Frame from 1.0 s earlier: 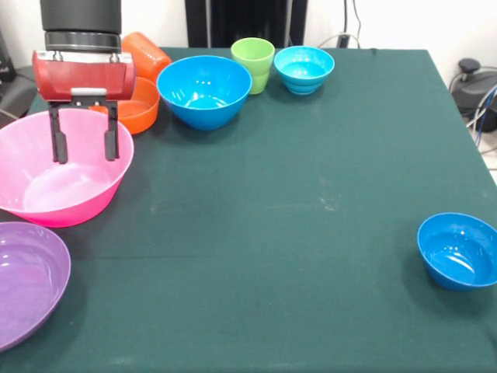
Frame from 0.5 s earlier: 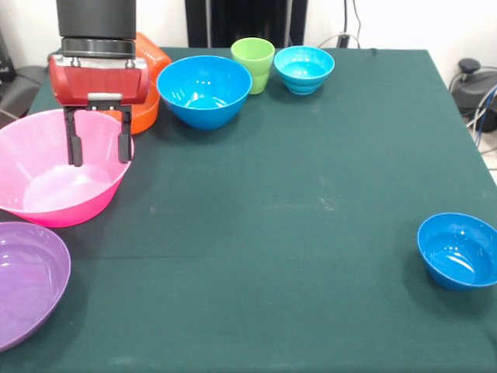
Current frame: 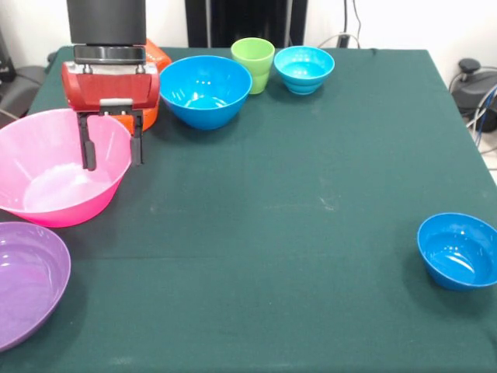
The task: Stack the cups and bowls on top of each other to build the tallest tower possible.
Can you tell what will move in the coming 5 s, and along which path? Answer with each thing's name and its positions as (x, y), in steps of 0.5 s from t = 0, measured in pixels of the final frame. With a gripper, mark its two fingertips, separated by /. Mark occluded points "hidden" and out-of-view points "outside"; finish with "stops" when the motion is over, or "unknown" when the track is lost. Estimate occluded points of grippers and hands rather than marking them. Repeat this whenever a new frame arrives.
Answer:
gripper: (137, 164)/(103, 167) (156, 174)/(124, 179) (160, 175)/(128, 180) (156, 177)/(124, 181) (129, 159)/(94, 162) (79, 126)/(41, 127) (37, 98)/(0, 99) (44, 135)/(5, 138) (82, 163)/(46, 167) (114, 176)/(80, 180) (177, 167)/(150, 168)

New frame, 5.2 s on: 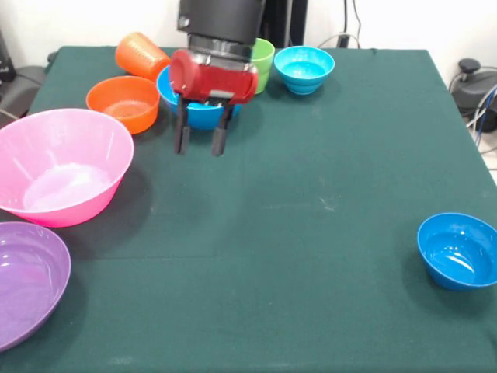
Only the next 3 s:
gripper: (211, 157)/(184, 156) (160, 130)/(125, 126) (32, 16)/(2, 10) outside (6, 22)/outside (38, 48)/(3, 45) (87, 79)/(54, 79)

